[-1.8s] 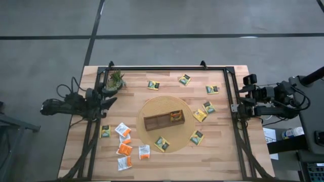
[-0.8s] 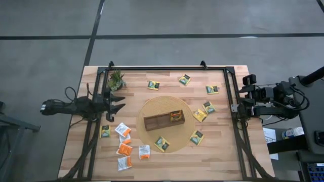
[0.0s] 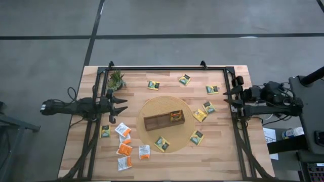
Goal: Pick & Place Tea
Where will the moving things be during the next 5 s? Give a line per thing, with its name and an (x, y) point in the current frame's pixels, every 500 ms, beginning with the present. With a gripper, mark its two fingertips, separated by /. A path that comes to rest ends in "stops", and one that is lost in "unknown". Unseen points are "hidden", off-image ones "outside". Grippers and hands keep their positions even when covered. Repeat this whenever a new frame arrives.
robot's left gripper: (127, 102)/(127, 107) (128, 108)/(127, 114) stops
robot's right gripper: (224, 99)/(223, 94) (214, 109)/(213, 105) (208, 114)/(206, 111) (201, 126)/(198, 122) (201, 144)/(197, 141) (182, 155)/(179, 151) (167, 155)/(165, 152) (167, 149)/(166, 146) (166, 147)/(164, 143) (166, 148)/(164, 145) (163, 153)/(161, 150)

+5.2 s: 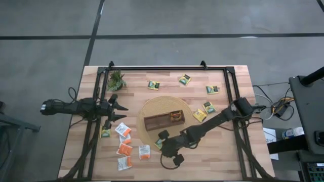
robot's right gripper: (162, 155)/(160, 151) (165, 152)/(163, 149) (165, 153)/(163, 150) (162, 154)/(161, 151) (162, 151)/(162, 151) (159, 152)/(159, 152) stops

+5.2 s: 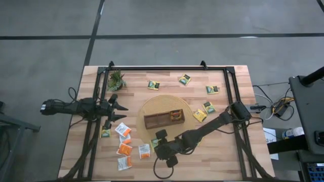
yellow and green tea packet: (157, 144) (157, 144) (157, 144) (157, 144) (157, 144) (157, 144) (156, 140) (160, 133) (162, 122) (164, 117) (164, 116)
robot's right gripper: (158, 152)/(156, 148) (158, 152)/(156, 146) (158, 153)/(156, 147) (157, 154)/(155, 148) (156, 153)/(155, 147) (155, 148)/(155, 147) (153, 147)/(153, 147) (159, 137)/(159, 137) (162, 125)/(162, 125) (163, 121)/(163, 121) (164, 119)/(164, 119)

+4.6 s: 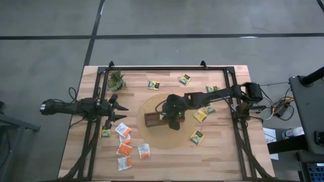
yellow and green tea packet: (165, 116) (164, 116) (164, 115) (164, 115) (164, 114) (164, 115) (164, 114) (164, 112) (164, 108) stops
wooden tea box: (165, 117) (164, 117) (164, 117) (164, 117) (164, 116) (164, 115) (164, 115) (164, 112) (163, 108) stops
robot's right gripper: (163, 119)/(163, 119) (163, 118)/(163, 118) (163, 120)/(163, 120) (162, 118)/(162, 118) (162, 115)/(161, 113) (164, 119)/(163, 115) (165, 126)/(163, 122) (169, 122)/(168, 119) (167, 110)/(166, 108) (164, 111)/(164, 109) (166, 114)/(166, 112)

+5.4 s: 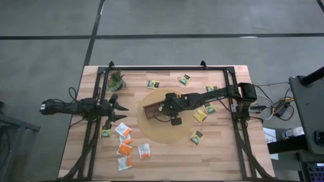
robot's right gripper: (166, 112)/(165, 110) (166, 113)/(165, 111) (166, 115)/(166, 114) (167, 119)/(166, 117) (166, 120)/(166, 116) (165, 110)/(165, 105) (164, 103)/(164, 99) (164, 96)/(165, 92) (161, 112)/(161, 107) stops

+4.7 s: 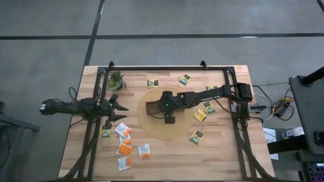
robot's right gripper: (161, 111)/(160, 108) (161, 110)/(161, 108) (161, 109)/(161, 109) (161, 103)/(161, 103) (162, 99)/(162, 99) (161, 96)/(161, 96) (163, 94)/(163, 94) (162, 96)/(162, 96) (162, 97)/(162, 93) (167, 99)/(167, 93) (177, 106)/(177, 100)

